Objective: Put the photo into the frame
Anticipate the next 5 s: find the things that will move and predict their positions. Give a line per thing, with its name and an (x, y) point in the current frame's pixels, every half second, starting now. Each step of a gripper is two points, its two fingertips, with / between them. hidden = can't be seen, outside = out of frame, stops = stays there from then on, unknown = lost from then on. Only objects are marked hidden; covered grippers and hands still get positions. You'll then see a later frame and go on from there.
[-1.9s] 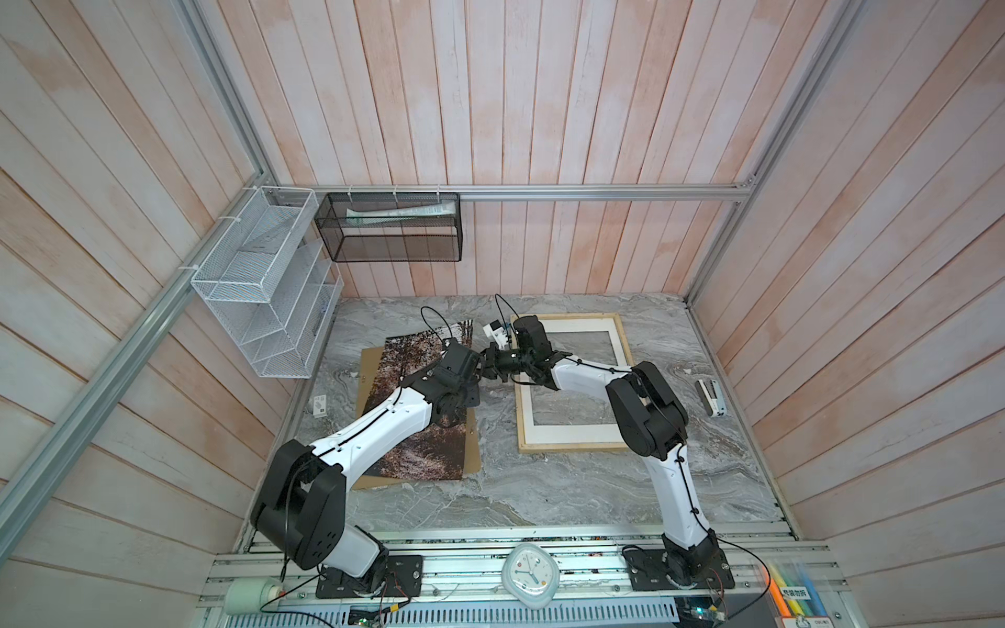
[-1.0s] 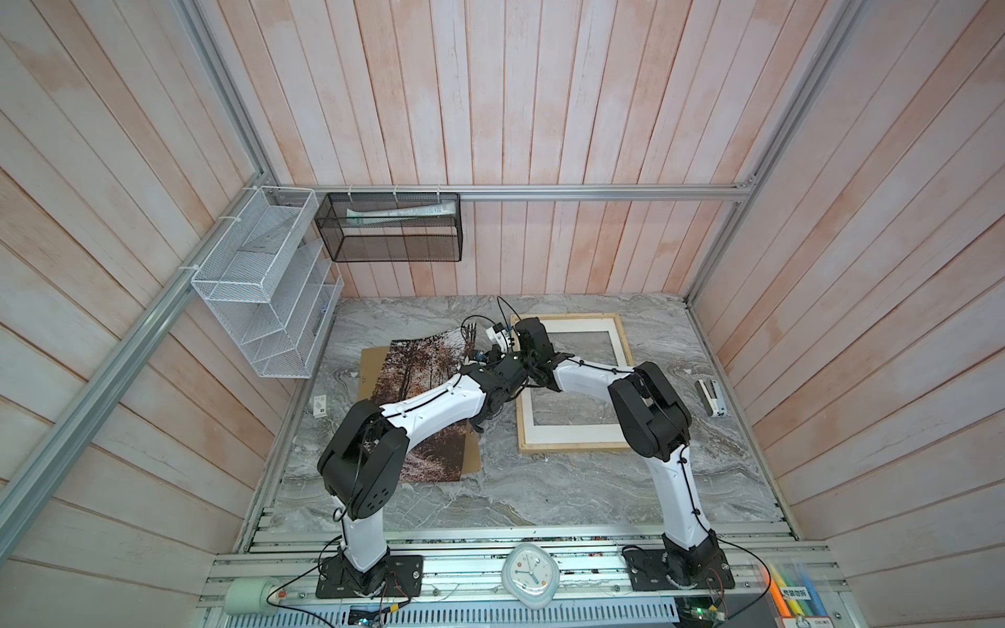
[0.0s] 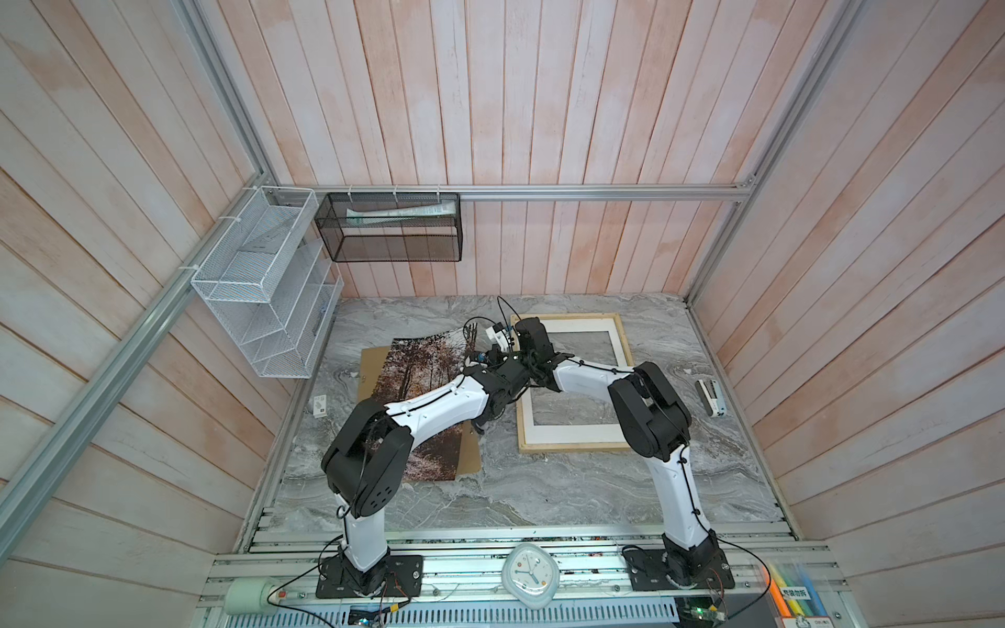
forest photo with white back: (418, 403) (419, 401) (421, 399) (427, 395) (435, 389) (465, 365) (494, 340) (509, 337) (501, 366) (495, 389) (495, 388)
robot's left gripper: (454, 402)/(462, 403) (455, 402)/(458, 402) (454, 403)/(455, 403) (455, 402)/(455, 402) (464, 389)/(464, 389) (479, 367)/(479, 367) (506, 327)/(506, 327) (473, 366)/(473, 366) (458, 386)/(459, 386) (446, 393)/(446, 393) (448, 391)/(448, 391)
robot's right gripper: (465, 369)/(465, 369) (465, 368)/(465, 368) (469, 359)/(472, 362) (505, 345)/(509, 350) (541, 343)/(545, 348) (555, 342)/(559, 347) (557, 345)/(561, 350) (558, 346)/(563, 353) (549, 362)/(557, 368) (540, 377)/(551, 381) (529, 382)/(536, 386)

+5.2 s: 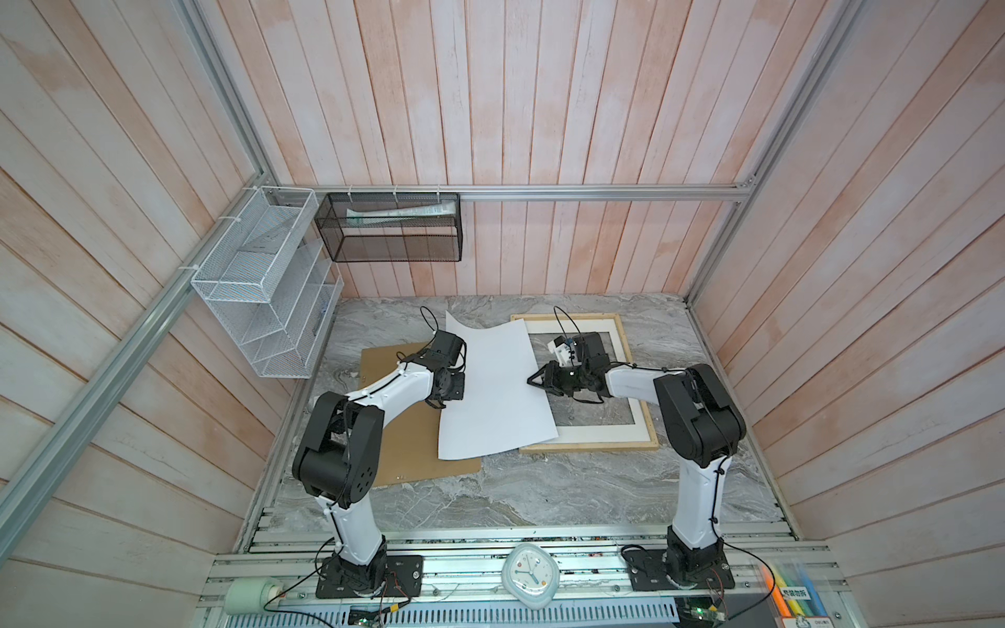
forest photo with white back: (495, 388) (499, 386) (525, 381) (551, 375) (572, 371) stops
robot's left gripper: (449, 390)/(449, 390) (454, 384)/(455, 384) (482, 362)/(482, 362) (521, 367)/(521, 367) (528, 372)/(529, 372) (524, 372)/(532, 371) (495, 368)/(506, 366) (483, 367)/(494, 365) stops
robot's right gripper: (528, 381)/(533, 384) (536, 382)/(536, 382) (565, 358)/(565, 358) (604, 361)/(604, 361) (614, 367)/(614, 367) (616, 370)/(616, 370) (616, 371)/(616, 371) (617, 373)/(617, 373) (614, 374)/(620, 375) (615, 373)/(626, 375) (620, 376)/(632, 378)

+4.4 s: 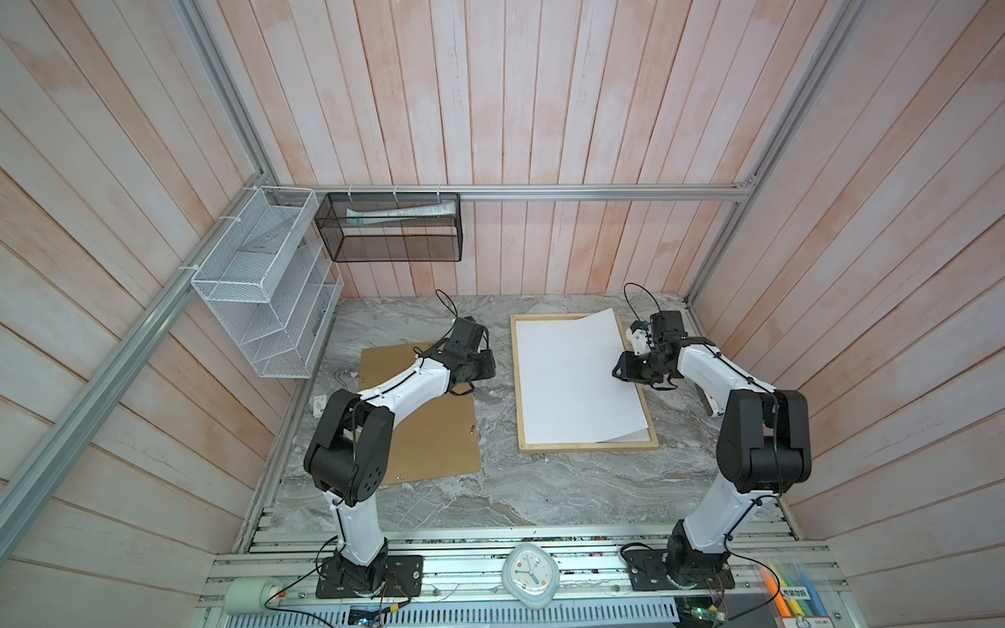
robot's left gripper: (481, 367)/(492, 365) (480, 368)/(491, 366) (472, 369)/(484, 367) (456, 387)/(469, 386) (444, 410)/(456, 408) (440, 419)/(453, 416) (419, 436)/(432, 432) (420, 446)/(433, 441) (441, 431)/(453, 426) (427, 421)/(446, 413) (363, 438)/(394, 415)
robot's right gripper: (614, 373)/(625, 375) (619, 375)/(631, 376) (623, 376)/(638, 379) (622, 378)/(638, 380) (612, 376)/(626, 379) (564, 371)/(577, 374) (495, 383)/(507, 385) (483, 400)/(495, 401) (483, 392)/(495, 393) (487, 393)/(499, 395) (480, 397)/(491, 397)

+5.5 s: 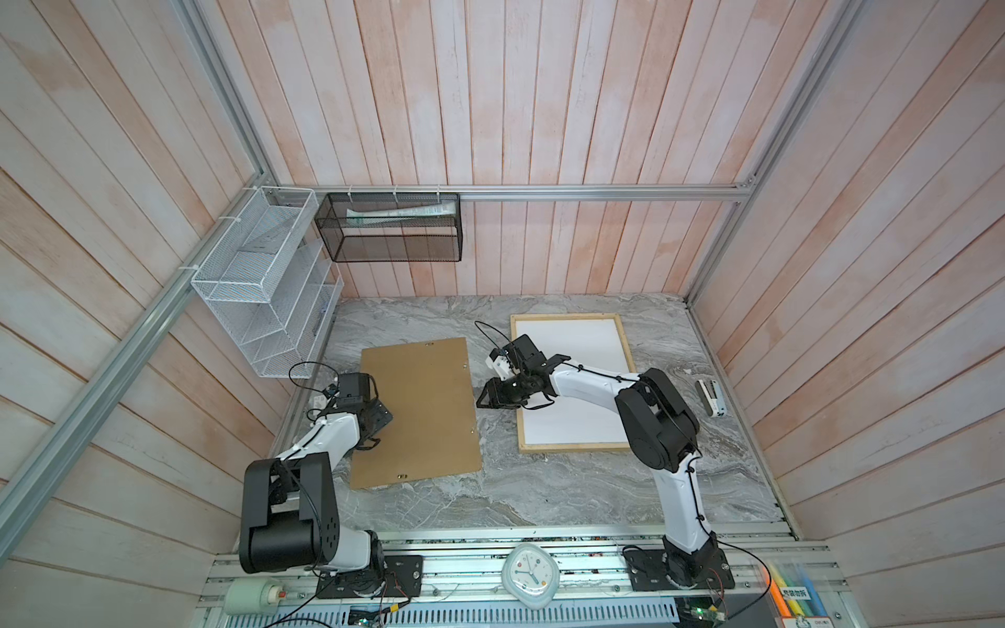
brown backing board: (415, 408) (415, 408) (415, 408) (415, 408) (420, 406) (426, 403) (433, 401) (440, 398) stops
robot's left gripper: (349, 441)/(378, 417) (362, 435)/(387, 415) (380, 427)/(405, 410) (363, 435)/(391, 415) (351, 424)/(380, 405) (354, 427)/(382, 408) (374, 418)/(401, 400) (386, 415)/(413, 398) (377, 429)/(406, 412) (381, 448)/(410, 432) (380, 450)/(410, 434)
robot's right gripper: (477, 405)/(488, 405) (476, 408)/(488, 409) (483, 399)/(495, 400) (482, 401)/(493, 402) (481, 409)/(491, 409) (480, 409)/(491, 409) (477, 401)/(488, 402) (480, 387)/(492, 388) (494, 402)/(509, 402) (489, 423)/(506, 421) (494, 425)/(511, 423)

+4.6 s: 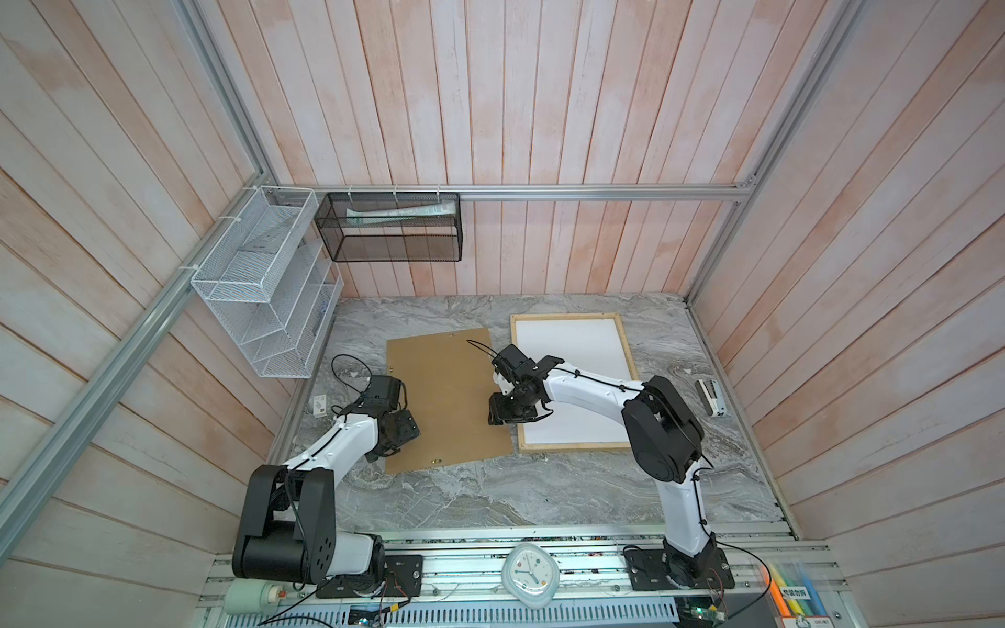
brown backing board: (444, 397) (444, 397) (443, 397) (443, 397) (445, 395) (453, 390) (465, 387) (478, 383) (486, 379) stops
robot's left gripper: (380, 448)/(410, 432) (381, 450)/(411, 434) (384, 451)/(413, 437) (386, 450)/(415, 437) (388, 446)/(417, 434) (394, 442)/(423, 431) (406, 435)/(435, 426) (422, 430)/(450, 421) (429, 428)/(456, 421) stops
robot's right gripper: (490, 422)/(507, 421) (493, 426)/(511, 424) (488, 429)/(505, 428) (487, 428)/(504, 428) (489, 423)/(506, 424) (494, 420)/(511, 421) (505, 419)/(522, 420) (522, 417)/(539, 419) (528, 405)/(545, 408) (540, 387)/(559, 392) (546, 402)/(558, 406)

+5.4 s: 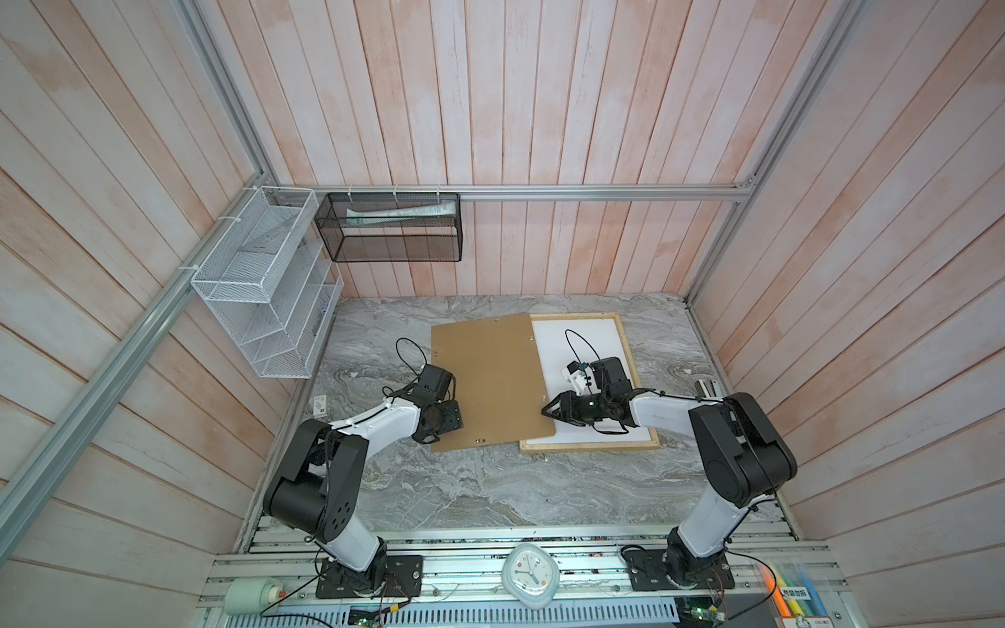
forest photo with white back: (576, 378) (576, 378) (576, 378) (576, 378) (576, 378) (576, 378) (576, 378) (576, 378) (576, 378) (561, 379) (540, 380)
brown backing board: (488, 380) (487, 378) (487, 378) (487, 377) (509, 361) (531, 345) (556, 331) (597, 323) (619, 321) (599, 329) (576, 338)
wooden picture frame: (576, 380) (576, 380) (576, 380) (576, 380) (576, 380) (576, 380) (576, 380) (576, 380) (576, 380) (561, 381) (540, 382)
robot's left gripper: (431, 429)/(457, 421) (433, 427)/(458, 420) (433, 426)/(458, 419) (433, 426)/(458, 419) (433, 425)/(458, 417) (443, 399)/(468, 392) (473, 399)/(497, 394) (505, 393)/(525, 391) (512, 395)/(522, 394) (504, 393)/(509, 393) (468, 401)/(474, 399)
robot's right gripper: (543, 411)/(552, 414) (539, 412)/(545, 415) (537, 410)/(542, 413) (532, 413)/(535, 416) (532, 404)/(533, 405) (554, 378)/(555, 379) (608, 356)/(608, 356) (662, 352)/(662, 352) (661, 356)/(661, 356) (652, 362)/(652, 363) (604, 379)/(604, 379)

